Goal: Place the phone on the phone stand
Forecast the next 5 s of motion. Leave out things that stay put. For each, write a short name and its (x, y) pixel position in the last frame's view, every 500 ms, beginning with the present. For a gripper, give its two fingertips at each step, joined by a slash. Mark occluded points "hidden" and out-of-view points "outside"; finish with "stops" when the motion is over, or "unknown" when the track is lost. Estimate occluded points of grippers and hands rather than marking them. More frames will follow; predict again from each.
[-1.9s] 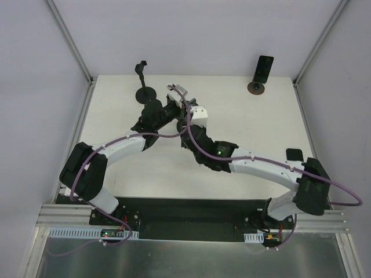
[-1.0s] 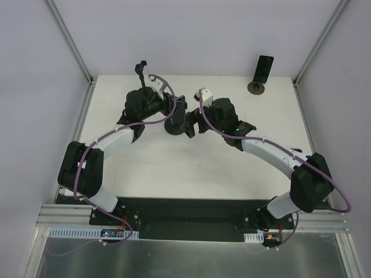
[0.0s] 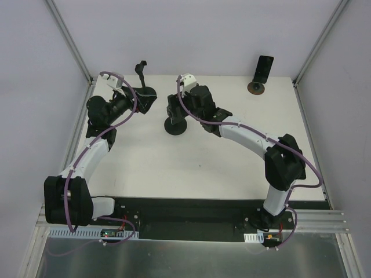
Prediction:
black round-base phone stand: (175, 120) (187, 112) (226, 91) (230, 86) (233, 82) stops
teal-edged dark phone: (176, 109) (187, 96) (227, 72) (232, 68) (236, 66) stops
robot's left gripper: (141, 88)/(154, 94) (142, 90)/(155, 95) (148, 94)/(159, 98) (156, 94)/(166, 99) (156, 94)/(166, 99) (156, 94)/(166, 98) (154, 94)/(165, 98) (133, 85)/(146, 84) (126, 63)/(138, 60) (126, 78)/(137, 75) (130, 80)/(139, 77)
robot's right gripper: (168, 107)/(184, 100) (176, 99)/(190, 94) (220, 72)/(234, 71) (230, 60)/(244, 60) (233, 59)/(246, 60) (234, 58)/(247, 58) (229, 57)/(247, 56) (233, 40)/(256, 39) (230, 72)/(233, 72) (236, 67)/(236, 67) (239, 68)/(239, 68)

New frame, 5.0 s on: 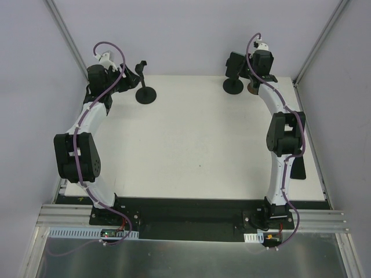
black round-base phone stand: (144, 87) (144, 87) (144, 87) (145, 88) (146, 88) (146, 87) (166, 113) (190, 136) (193, 140) stops
robot's left gripper: (130, 80)/(139, 77) (133, 82)/(144, 80) (132, 82)/(143, 80) (135, 72)/(146, 72) (140, 71)/(146, 71) (143, 72)/(146, 73) (161, 99)/(164, 100) (188, 117)/(188, 120) (192, 116)/(191, 123) (182, 104)/(182, 121) (176, 102)/(178, 120)
robot's right gripper: (239, 68)/(239, 68) (242, 68)/(242, 68) (242, 70)/(245, 71) (231, 65)/(244, 67) (226, 63)/(240, 64) (222, 64)/(236, 65) (231, 96)/(248, 98) (268, 127)/(286, 135) (292, 144)/(306, 159) (302, 153)/(313, 170) (295, 153)/(306, 169)

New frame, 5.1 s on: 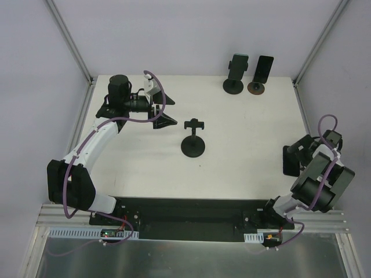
black phone: (291, 161) (288, 159) (288, 159) (284, 157) (278, 155) (263, 146) (247, 134) (229, 123) (225, 118) (224, 112) (220, 112)
robot's left gripper: (175, 103)/(178, 120) (175, 102)/(177, 119) (174, 102)/(177, 119) (177, 105)/(179, 120) (175, 99)/(179, 113) (168, 83)/(175, 89) (183, 89)/(189, 95) (214, 90)/(219, 98) (224, 95)/(228, 100) (227, 97)/(229, 100) (228, 100)/(228, 100)
robot's right gripper: (289, 152)/(301, 167) (282, 151)/(298, 163) (281, 155)/(295, 164) (277, 155)/(289, 161) (270, 153)/(283, 158) (256, 144)/(267, 151) (244, 132)/(255, 136) (220, 125)/(233, 123) (217, 120)/(232, 118) (216, 115)/(231, 114) (216, 110)/(227, 110)

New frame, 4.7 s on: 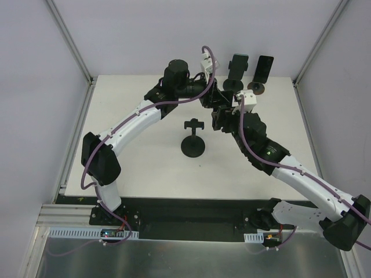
black round-base phone stand: (193, 140) (193, 140) (193, 140) (193, 140) (193, 141) (192, 142) (192, 142) (189, 147) (187, 148) (188, 143) (194, 143)
black phone: (223, 109) (218, 113) (190, 104) (174, 100) (178, 107) (186, 118) (196, 129) (198, 132) (200, 133) (199, 129) (196, 127)
robot's left gripper: (228, 98)/(229, 101) (223, 104)/(223, 104) (181, 89)/(181, 89) (177, 92)/(177, 92) (182, 99)/(182, 99) (192, 110)/(192, 111) (203, 123)/(203, 123) (206, 126)/(205, 126) (207, 126)/(207, 126) (204, 120)/(204, 120) (201, 120)/(201, 120)
robot's right gripper: (214, 112)/(230, 111) (211, 113)/(231, 110) (208, 128)/(228, 123) (199, 128)/(208, 126) (201, 127)/(205, 126) (203, 125)/(203, 125) (205, 124)/(205, 124) (204, 125)/(204, 125) (201, 127)/(201, 127) (203, 124)/(204, 124) (205, 125)/(205, 125)

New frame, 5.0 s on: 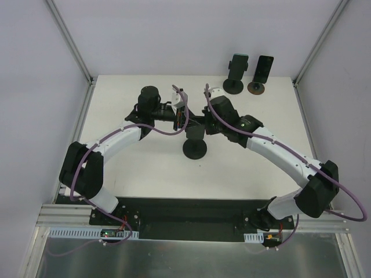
black round-base phone stand: (195, 143) (197, 139) (189, 127) (183, 120) (183, 120) (183, 119) (183, 118) (183, 118) (190, 111) (206, 90) (212, 81)
black phone: (195, 127) (198, 123) (190, 111) (183, 105) (182, 106) (183, 103) (184, 102) (184, 102) (191, 94) (207, 71) (213, 62)
robot's left gripper: (200, 120)/(200, 120) (201, 120)/(201, 120) (188, 99)/(188, 99) (177, 89)/(183, 95) (155, 77)/(163, 84) (153, 81)/(161, 86) (155, 82)/(162, 88) (155, 83)/(162, 89) (155, 84)/(162, 89) stops
robot's right gripper: (205, 125)/(205, 125) (208, 128)/(208, 128) (197, 135)/(217, 132) (193, 127)/(211, 120) (175, 110)/(192, 103) (172, 102)/(191, 96) (176, 100)/(194, 93) (175, 99)/(189, 93) (180, 93)/(194, 88) (198, 63)/(213, 62) (209, 55)/(223, 56)

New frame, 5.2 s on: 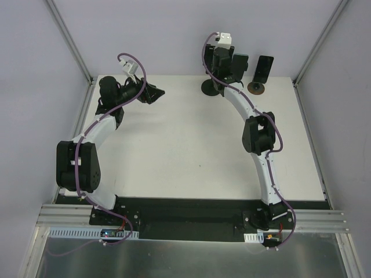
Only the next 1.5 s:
robot's left gripper: (156, 86)/(163, 90) (156, 87)/(163, 90) (155, 82)/(162, 86) (147, 116)/(154, 124)
robot's right gripper: (209, 53)/(223, 55) (205, 54)/(223, 55) (209, 62)/(229, 61) (213, 149)/(232, 142)

